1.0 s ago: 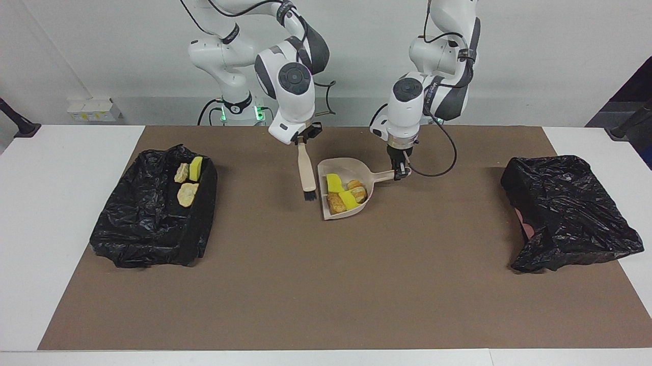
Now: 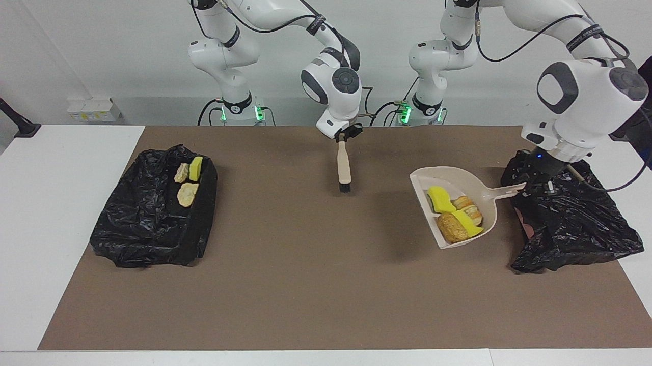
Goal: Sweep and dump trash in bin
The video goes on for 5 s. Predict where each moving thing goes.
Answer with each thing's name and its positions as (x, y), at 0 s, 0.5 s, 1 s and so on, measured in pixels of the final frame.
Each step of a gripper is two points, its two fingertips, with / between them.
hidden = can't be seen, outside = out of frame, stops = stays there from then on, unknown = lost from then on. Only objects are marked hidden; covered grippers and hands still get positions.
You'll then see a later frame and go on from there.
beige dustpan: (458, 204) (514, 182) (543, 172) (578, 178) (600, 192) (619, 176) (602, 180) (561, 198) (518, 217) (462, 225) (400, 233)
yellow sponge piece: (440, 199) (498, 177) (525, 167) (559, 174) (570, 193) (561, 194) hidden hidden (557, 195) stops
yellow sponge piece: (467, 223) (524, 200) (551, 188) (586, 194) (595, 215) (575, 223) stops
brown bread roll: (452, 228) (510, 203) (537, 192) (570, 199) (576, 225) (565, 238) stops
striped croissant: (468, 209) (524, 189) (552, 178) (588, 182) (597, 198) (581, 207) hidden hidden (581, 207) stops
robot's left gripper: (517, 186)/(523, 195) (569, 170)/(575, 179) (625, 154)/(632, 162) outside outside outside outside (586, 143)/(598, 148) (513, 160)/(525, 161) (441, 166)/(452, 166) (386, 178)/(396, 178)
robot's right gripper: (337, 141)/(344, 141) (331, 143)/(337, 142) (331, 147)/(338, 146) (330, 150)/(339, 150) (311, 161)/(338, 161) (237, 177)/(268, 179) (181, 154)/(214, 154) (153, 125)/(189, 125) (151, 124)/(188, 122) stops

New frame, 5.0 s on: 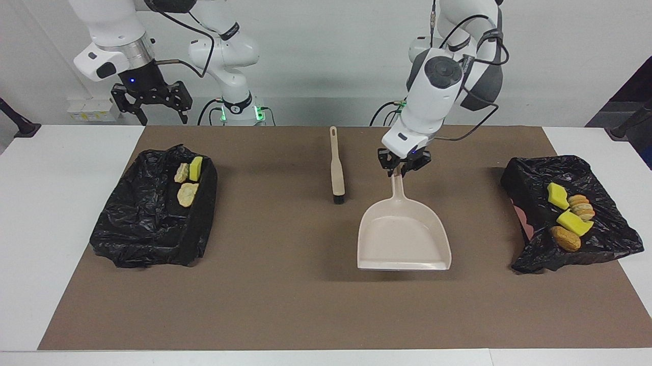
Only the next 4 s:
beige dustpan: (402, 231) (372, 256) (348, 251) stops
robot's left gripper: (391, 175)/(401, 175) (355, 202)/(365, 202) (337, 203)/(347, 203) (345, 205)/(373, 203) (407, 219)/(435, 213) (471, 203)/(500, 201) (506, 176)/(539, 177) (507, 145)/(541, 146) (501, 138)/(535, 139)

